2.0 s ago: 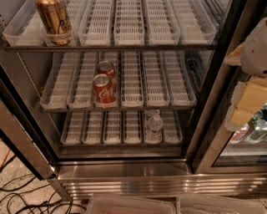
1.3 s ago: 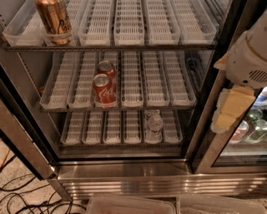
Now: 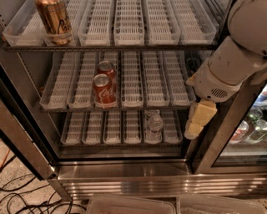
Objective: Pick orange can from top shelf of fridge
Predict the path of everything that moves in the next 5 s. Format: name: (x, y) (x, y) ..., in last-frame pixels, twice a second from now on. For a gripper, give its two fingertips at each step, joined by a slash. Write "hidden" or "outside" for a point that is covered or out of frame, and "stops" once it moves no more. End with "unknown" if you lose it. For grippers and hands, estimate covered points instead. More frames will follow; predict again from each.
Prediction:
robot gripper: (189, 137)/(186, 82) (172, 144)/(170, 87) (158, 158)/(157, 91) (138, 172)/(140, 101) (121, 175)/(123, 104) (118, 174)/(123, 103) (109, 169)/(123, 101) (98, 157)/(126, 95) (92, 145)/(131, 90) (87, 133)/(137, 85) (84, 128)/(138, 82)

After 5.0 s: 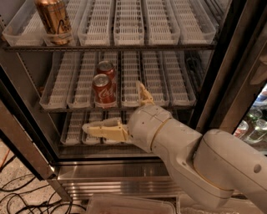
robot gripper: (84, 128)/(138, 82) (86, 116)/(145, 75) (80, 106)/(144, 68) (66, 95)/(133, 55) (53, 84)/(122, 42) (49, 85)/(119, 42) (39, 85)/(111, 41) (33, 84)/(104, 41) (37, 76)/(102, 38) (41, 69)/(100, 36) (53, 56)/(85, 37)

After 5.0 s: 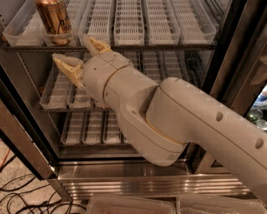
robot gripper: (53, 56)/(85, 37) (51, 56)/(87, 36) (50, 53)/(84, 33) (48, 44)/(82, 24) (44, 38)/(77, 18) (39, 34)/(71, 14) (34, 32)/(66, 12) (38, 27)/(71, 10) (40, 25)/(74, 9) (41, 24)/(76, 8) (41, 23)/(76, 8)

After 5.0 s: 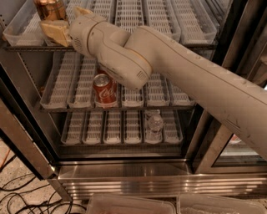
orange soda can: (53, 19) (53, 19) (53, 19) (52, 19) (52, 18) (52, 18) (52, 18) (50, 12) (43, 18) (36, 24) (47, 45)
robot gripper: (41, 23)/(76, 8) (36, 23)/(71, 7) (34, 23)/(70, 7) (32, 23)/(68, 7) (30, 23)/(65, 7) (32, 21)/(64, 6) (34, 20)/(63, 6) (30, 17)/(62, 2) (24, 27)/(55, 9) (17, 38)/(49, 15) (28, 59)/(59, 36)

